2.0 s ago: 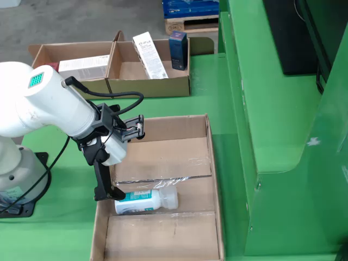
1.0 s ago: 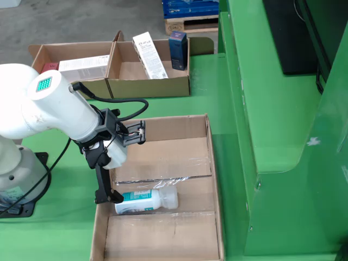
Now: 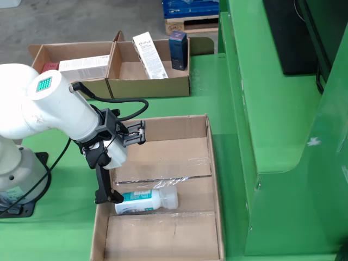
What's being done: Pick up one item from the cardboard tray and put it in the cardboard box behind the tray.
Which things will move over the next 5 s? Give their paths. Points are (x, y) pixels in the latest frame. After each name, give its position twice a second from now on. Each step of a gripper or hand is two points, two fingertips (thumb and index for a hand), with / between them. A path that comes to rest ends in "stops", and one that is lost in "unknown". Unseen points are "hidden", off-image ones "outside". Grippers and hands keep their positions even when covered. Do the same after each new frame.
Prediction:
robot's right gripper: (121, 156)/(115, 206) (121, 156)/(115, 206) (121, 156)/(115, 206) (122, 157)/(115, 206) (124, 156)/(118, 205) (131, 156)/(126, 205) (138, 158)/(134, 206) (144, 158)/(141, 206) (154, 161)/(150, 208) (153, 165)/(149, 212) (152, 169)/(149, 215)

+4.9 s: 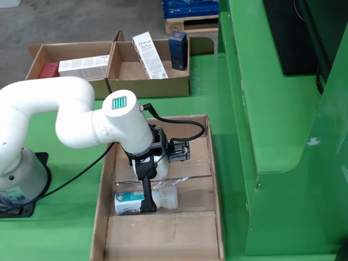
robot's right gripper: (152, 168)/(149, 215) (153, 171)/(150, 217) (150, 175)/(148, 220) (148, 178)/(145, 222) (148, 179)/(145, 223) (149, 188)/(147, 219) (149, 196)/(148, 214) stops

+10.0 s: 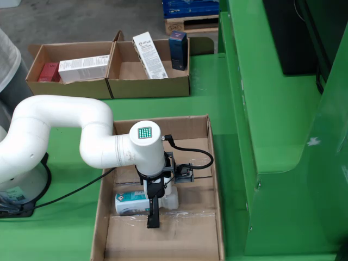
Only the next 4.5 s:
human hand: outside outside outside (31, 108)/(37, 110) (50, 115)/(60, 116) outside outside outside outside outside

